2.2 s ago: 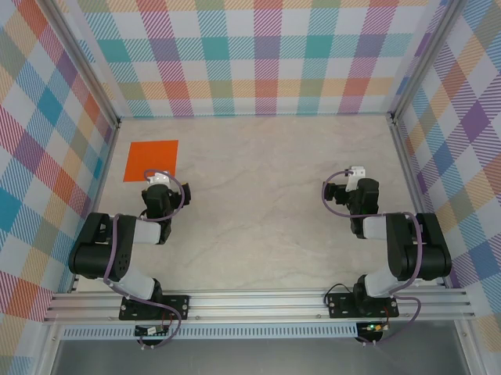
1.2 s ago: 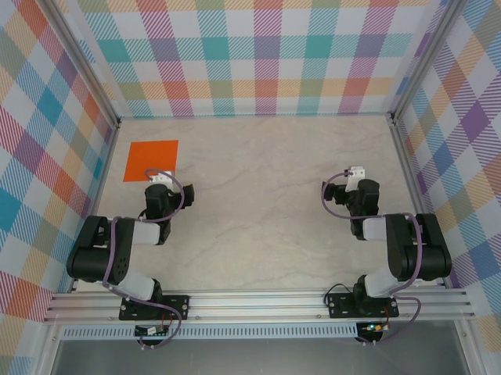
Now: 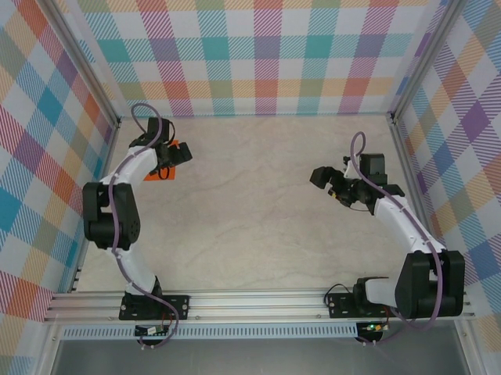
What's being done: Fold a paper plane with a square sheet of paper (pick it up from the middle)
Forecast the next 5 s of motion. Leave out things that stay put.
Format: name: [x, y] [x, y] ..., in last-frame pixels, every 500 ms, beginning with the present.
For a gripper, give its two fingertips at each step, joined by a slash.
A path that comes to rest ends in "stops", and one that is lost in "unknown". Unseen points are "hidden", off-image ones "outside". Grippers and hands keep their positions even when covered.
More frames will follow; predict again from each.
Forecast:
orange square sheet of paper: [152, 160] [152, 160] [155, 163] [190, 177] [226, 191] [236, 196] [236, 196] [256, 207] [261, 210] [261, 210] [266, 215]
robot's left gripper: [159, 166]/[184, 156] [162, 164]/[183, 152] [164, 167]/[184, 154] [196, 185]/[214, 169] [246, 204]/[264, 189] [206, 193]/[227, 176] [183, 208]/[204, 192] [183, 204]/[204, 189] [194, 204]/[215, 192] [191, 208]/[213, 196] [193, 210]/[215, 198]
robot's right gripper: [310, 179]/[327, 191] [291, 185]/[308, 195] [286, 185]/[303, 196] [288, 193]/[306, 205] [289, 199]/[306, 212] [264, 197]/[280, 206] [227, 200]/[243, 206] [244, 216]/[261, 221] [264, 214]/[281, 218] [232, 218]/[249, 222] [243, 231]/[260, 233]

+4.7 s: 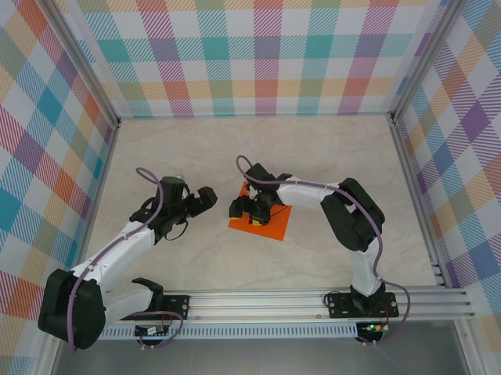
orange square sheet of paper: [261, 210] [269, 218] [269, 218] [269, 218] [269, 218] [269, 218] [268, 217] [264, 215] [261, 208] [267, 215] [272, 219]
robot's left gripper: [191, 208]/[212, 196] [197, 211]/[218, 199] [203, 210]/[224, 199] [203, 209]/[225, 199] [204, 210]/[226, 200] [204, 211]/[226, 200] [205, 211]/[226, 200] [204, 211]/[226, 201] [207, 207]/[228, 197] [217, 210]/[238, 202] [221, 209]/[242, 201]
robot's right gripper: [233, 219]/[250, 224] [247, 232]/[266, 233] [253, 212]/[280, 212] [253, 216]/[279, 216] [254, 217]/[279, 217] [257, 217]/[278, 217] [259, 217]/[274, 217] [257, 210]/[264, 211] [263, 207]/[271, 211] [270, 212]/[282, 218] [279, 215]/[293, 221]

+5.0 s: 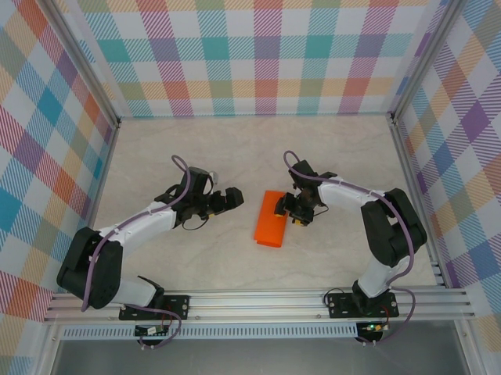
robot's left gripper: [221, 209]/[242, 201] [223, 208]/[244, 200] [223, 208]/[244, 200] [224, 208]/[244, 200] [224, 208]/[245, 199] [225, 208]/[245, 200] [229, 209]/[247, 202] [254, 207]/[254, 207] [268, 213]/[268, 213] [270, 218]/[270, 218] [269, 218]/[269, 218]

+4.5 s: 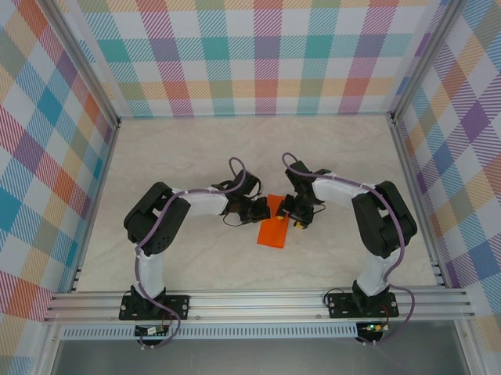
robot's right gripper: [281, 219]/[295, 225] [282, 210]/[294, 216] [279, 217]/[279, 217] [283, 225]/[283, 225] [283, 226]/[283, 226] [284, 235]/[284, 235] [281, 231]/[281, 231] [280, 240]/[280, 240] [279, 245]/[279, 245] stops

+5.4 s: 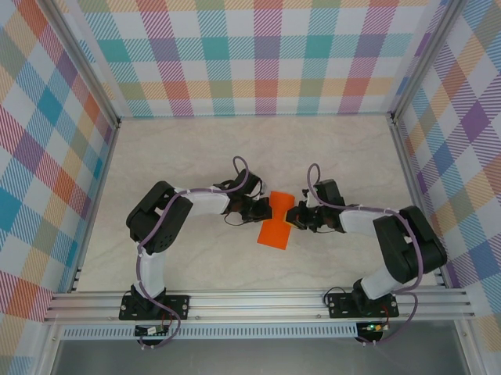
robot's right gripper: [284, 220]/[284, 220] [284, 224]/[284, 224] [283, 216]/[283, 216] [286, 208]/[286, 208] [287, 209]/[287, 209] [288, 203]/[288, 203] [289, 194]/[289, 194] [290, 198]/[290, 198] [294, 188]/[294, 188] [279, 237]/[279, 237] [277, 244]/[277, 244]

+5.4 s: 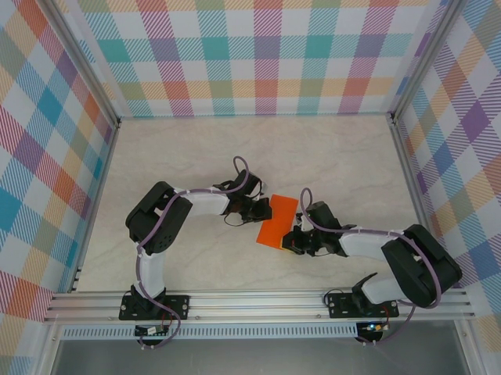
robot's left gripper: [271, 219]/[271, 219] [271, 219]/[271, 219] [271, 219]/[271, 219] [271, 219]/[271, 219] [270, 219]/[271, 219] [270, 220]/[271, 220] [271, 219]/[271, 219] [263, 222]/[269, 220] [252, 221]/[262, 217] [254, 223]/[264, 219] [257, 225]/[267, 221]
robot's right gripper: [280, 246]/[280, 246] [285, 235]/[285, 235] [288, 219]/[288, 219] [289, 203]/[289, 203] [292, 202]/[292, 202] [293, 198]/[293, 198] [296, 191]/[298, 193] [292, 215]/[297, 219] [282, 226]/[286, 229] stops

